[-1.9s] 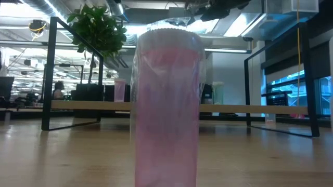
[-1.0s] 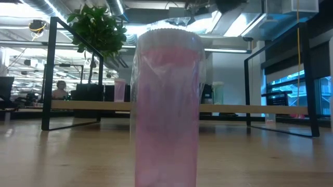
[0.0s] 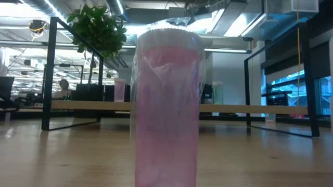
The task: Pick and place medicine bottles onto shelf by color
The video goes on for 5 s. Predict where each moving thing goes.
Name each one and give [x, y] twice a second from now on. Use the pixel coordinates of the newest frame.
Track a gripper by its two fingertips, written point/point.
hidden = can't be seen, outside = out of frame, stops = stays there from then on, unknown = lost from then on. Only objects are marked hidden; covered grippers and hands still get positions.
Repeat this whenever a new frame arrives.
robot's right gripper: outside outside outside/[320, 18] outside outside outside outside outside stops

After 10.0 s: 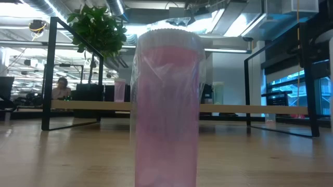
robot's right gripper: outside outside outside outside outside outside outside/[228, 2] [201, 19]/[198, 25] [184, 58]/[181, 60] [179, 78]/[177, 78] [182, 85]/[179, 85]

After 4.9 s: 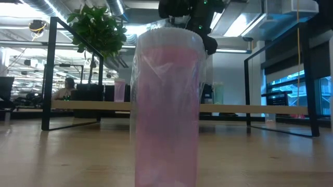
robot's right gripper: [180, 84]/[177, 84] [185, 87]/[182, 88] [185, 87]/[182, 88] [186, 87]/[182, 88] [186, 87]/[182, 88] [186, 87]/[182, 88] [185, 87]/[182, 88] [186, 87]/[182, 88] [183, 75]/[179, 77] [182, 54]/[178, 58] [209, 8]/[202, 16]

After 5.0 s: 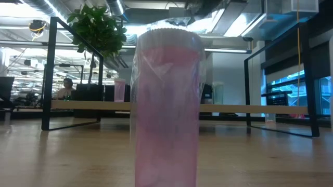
robot's right gripper: [209, 8]/[202, 16] outside outside outside outside outside stops

